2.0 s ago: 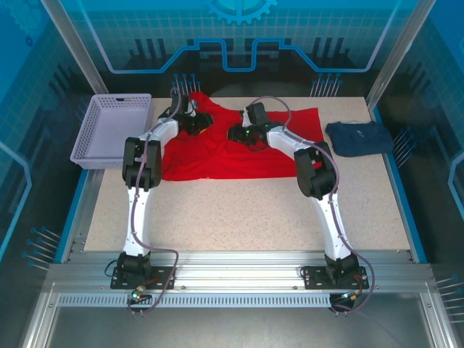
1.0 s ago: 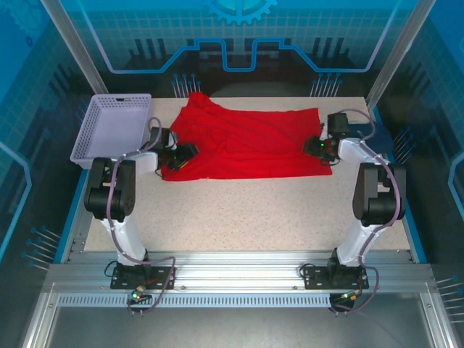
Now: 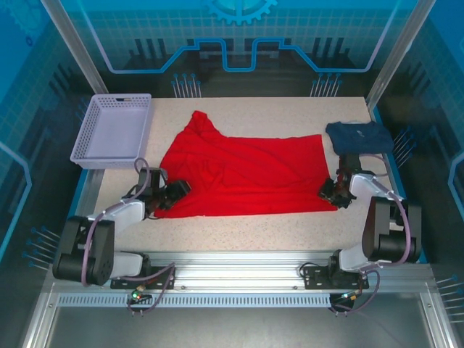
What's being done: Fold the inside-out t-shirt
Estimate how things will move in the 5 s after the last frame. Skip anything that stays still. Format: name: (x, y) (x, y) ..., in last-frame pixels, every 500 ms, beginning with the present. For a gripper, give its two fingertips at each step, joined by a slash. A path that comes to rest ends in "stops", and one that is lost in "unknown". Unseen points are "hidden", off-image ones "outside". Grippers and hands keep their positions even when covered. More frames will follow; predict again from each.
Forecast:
red t-shirt: (240, 174) (240, 174) (240, 175) (239, 175) (240, 184) (240, 189) stops
robot's left gripper: (177, 198)/(188, 189) (176, 133)/(188, 125) (186, 125)/(198, 118) (180, 151)/(192, 144) (177, 176)/(189, 169) (177, 162)/(190, 154) (184, 131)/(194, 125) (185, 128)/(191, 124) (186, 128)/(191, 124) (192, 129)/(195, 127) (194, 128)/(194, 128)
robot's right gripper: (321, 196)/(329, 201) (291, 150)/(304, 153) (292, 139)/(305, 143) (298, 162)/(310, 166) (302, 173)/(313, 177) (304, 171)/(317, 175) (302, 150)/(314, 154) (300, 149)/(312, 154) (301, 149)/(313, 154) (302, 150)/(314, 155) (311, 145)/(323, 149)

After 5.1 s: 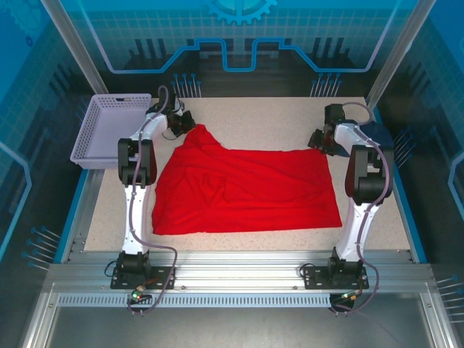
red t-shirt: (241, 189) (241, 189) (241, 188) (240, 187) (239, 185) (239, 188) (241, 194) (243, 198) stops
robot's left gripper: (194, 128)/(194, 128) (194, 128)/(194, 128) (193, 126)/(193, 126) (188, 108)/(188, 108) (185, 121)/(185, 121) (177, 133)/(177, 133) (172, 156)/(172, 156) (169, 171)/(169, 171) (171, 190)/(171, 190) (173, 199)/(173, 199) (173, 199)/(173, 199)
robot's right gripper: (313, 146)/(324, 151) (318, 147)/(325, 150) (321, 148)/(321, 148) (322, 139)/(322, 139) (327, 147)/(328, 147) (331, 156)/(331, 156) (330, 167)/(330, 167) (331, 172)/(331, 172) (331, 181)/(331, 181) (305, 169)/(316, 171) (216, 200)/(224, 196)

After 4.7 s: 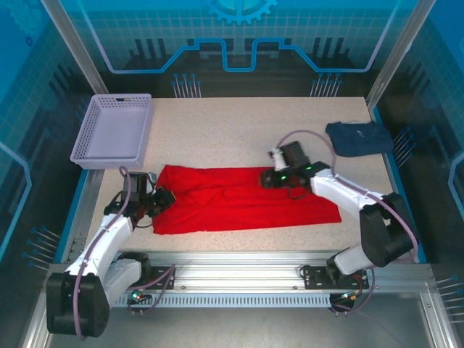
robot's left gripper: (173, 199)/(173, 199) (174, 199)/(174, 199) (174, 199)/(174, 199) (174, 199)/(174, 199) (174, 199)/(174, 199) (176, 200)/(176, 200) (175, 204)/(175, 204) (170, 211)/(178, 206) (180, 203)/(188, 197) (186, 215)/(192, 212) (188, 209)/(194, 206)
robot's right gripper: (263, 180)/(273, 179) (207, 202)/(215, 199) (206, 204)/(213, 202) (206, 202)/(210, 201) (208, 200)/(208, 200) (215, 204)/(215, 204) (217, 205)/(217, 205) (223, 208)/(227, 208) (206, 203)/(211, 203) (219, 214)/(223, 214) (215, 207)/(219, 207)

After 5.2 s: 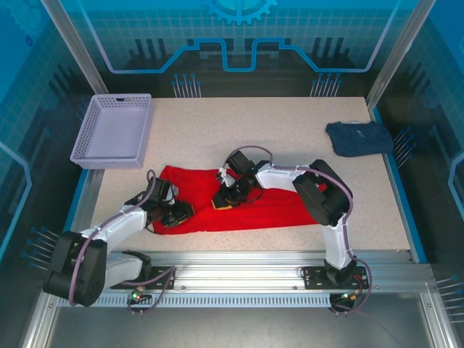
red t-shirt: (244, 199) (244, 199) (244, 199) (245, 198) (246, 198) (247, 198) (248, 198) (247, 197) (218, 191) (196, 186) (189, 184)
robot's left gripper: (187, 217)/(192, 214) (153, 199)/(172, 186) (156, 200)/(177, 188) (160, 198)/(176, 191) (173, 195)/(183, 190) (184, 194)/(189, 191) (186, 194)/(189, 193) (188, 189)/(189, 189) (165, 172)/(165, 171) (139, 163)/(140, 163) (134, 157)/(134, 157)
robot's right gripper: (214, 208)/(218, 208) (215, 201)/(223, 200) (227, 196)/(240, 194) (226, 195)/(238, 194) (226, 197)/(238, 197) (225, 198)/(237, 198) (224, 198)/(236, 199) (233, 187)/(246, 188) (254, 177)/(268, 178) (256, 175)/(271, 175) (247, 180)/(260, 180)

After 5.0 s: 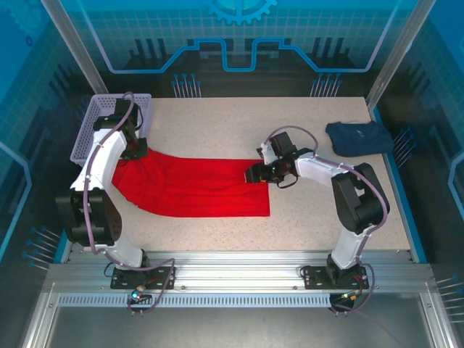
red t-shirt: (189, 184) (190, 184) (201, 184) (213, 185) (219, 186) (222, 187) (228, 188) stops
robot's left gripper: (134, 157)/(134, 157) (135, 157)/(136, 157) (154, 154)/(154, 154) (187, 161)/(187, 161) (200, 163)/(201, 163) (211, 164)/(211, 164) (231, 168)/(236, 167) (241, 172)/(257, 169) (206, 184)/(223, 177) (218, 185)/(231, 179) (261, 199)/(274, 199)
robot's right gripper: (247, 179)/(260, 179) (246, 183)/(258, 183) (247, 184)/(259, 184) (248, 184)/(259, 184) (247, 184)/(259, 184) (247, 184)/(259, 184) (254, 183)/(266, 184) (278, 176)/(293, 179) (239, 168)/(254, 167) (245, 170)/(253, 169) (268, 161)/(274, 162)

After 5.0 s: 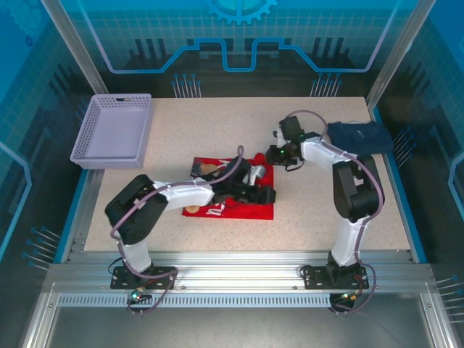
red t-shirt: (231, 188) (234, 186) (235, 187) (241, 192) (241, 194) (242, 202) (243, 206) (250, 198) stops
robot's left gripper: (262, 199)/(275, 199) (254, 190)/(268, 194) (243, 211)/(257, 215) (241, 175)/(255, 178) (226, 170)/(240, 167) (220, 197)/(234, 194) (232, 175)/(246, 172) (219, 180)/(234, 177) (210, 166)/(220, 162) (223, 161)/(223, 161) (215, 157)/(220, 156)
robot's right gripper: (269, 161)/(275, 161) (273, 165)/(284, 167) (263, 163)/(269, 164) (270, 163)/(280, 165) (266, 200)/(274, 202) (261, 154)/(270, 154) (268, 191)/(277, 193) (264, 161)/(272, 162) (263, 159)/(271, 160) (265, 163)/(272, 163) (265, 163)/(272, 163)

